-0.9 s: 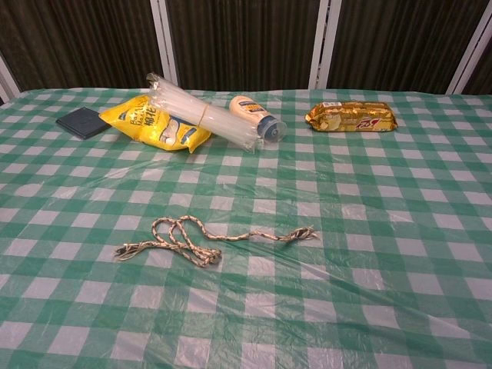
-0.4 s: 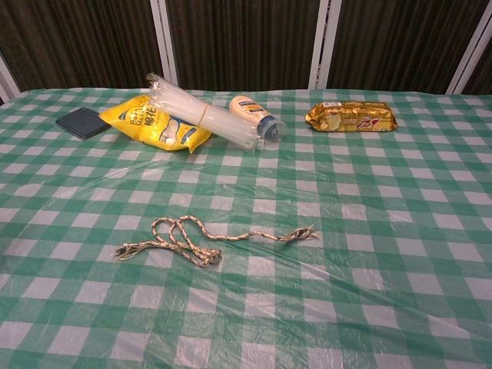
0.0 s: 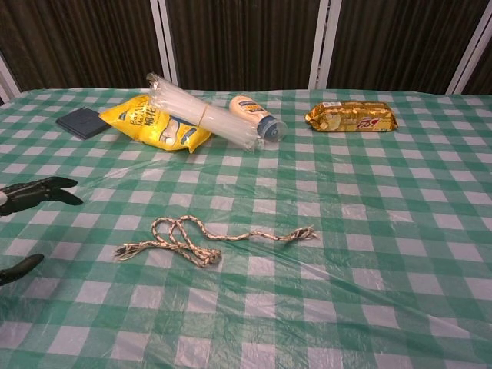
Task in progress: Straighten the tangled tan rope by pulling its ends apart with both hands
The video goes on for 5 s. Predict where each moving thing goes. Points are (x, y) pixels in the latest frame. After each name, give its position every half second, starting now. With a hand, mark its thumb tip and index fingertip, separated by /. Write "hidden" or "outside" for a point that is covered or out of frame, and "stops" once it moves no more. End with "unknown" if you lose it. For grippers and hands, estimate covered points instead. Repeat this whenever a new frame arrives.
tan braided rope: (206, 239) (206, 239) (206, 239) (206, 239) (206, 240) (204, 239) (198, 239) (194, 240) (191, 240) (190, 240) (187, 234)
left robot hand: (42, 256)/(82, 203) (95, 248)/(120, 219) (119, 255)/(136, 231) (135, 258)/(145, 241) (135, 255)/(139, 246) (125, 249)/(127, 244) (110, 246)/(112, 242) (102, 242)/(105, 238) (98, 240)/(99, 236) (97, 241)/(98, 236) (84, 224)/(86, 219)
right robot hand: outside outside outside outside outside outside (429, 241)/(392, 202) (332, 245)/(317, 229) (299, 242)/(291, 232) (294, 240)/(292, 234) (317, 222)/(316, 217)

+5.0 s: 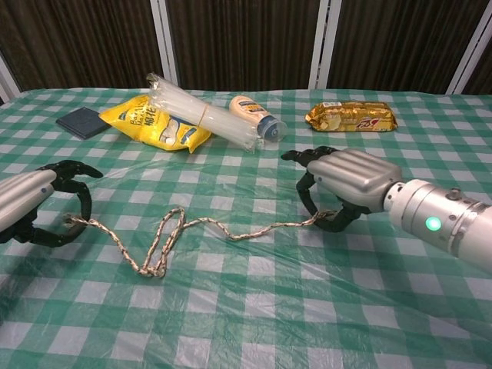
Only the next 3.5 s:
tan braided rope: (187, 234) (213, 207) (245, 207) (253, 196) (254, 207) (254, 211) stops
left robot hand: (84, 224)/(86, 219) (36, 196)/(38, 192) (13, 191)/(15, 187) (16, 195)/(17, 190) (21, 202)/(21, 197) (20, 207)/(28, 174) (22, 188)/(10, 140) outside
right robot hand: (317, 222)/(316, 217) (393, 190)/(393, 184) (473, 180)/(475, 174) outside outside outside outside outside

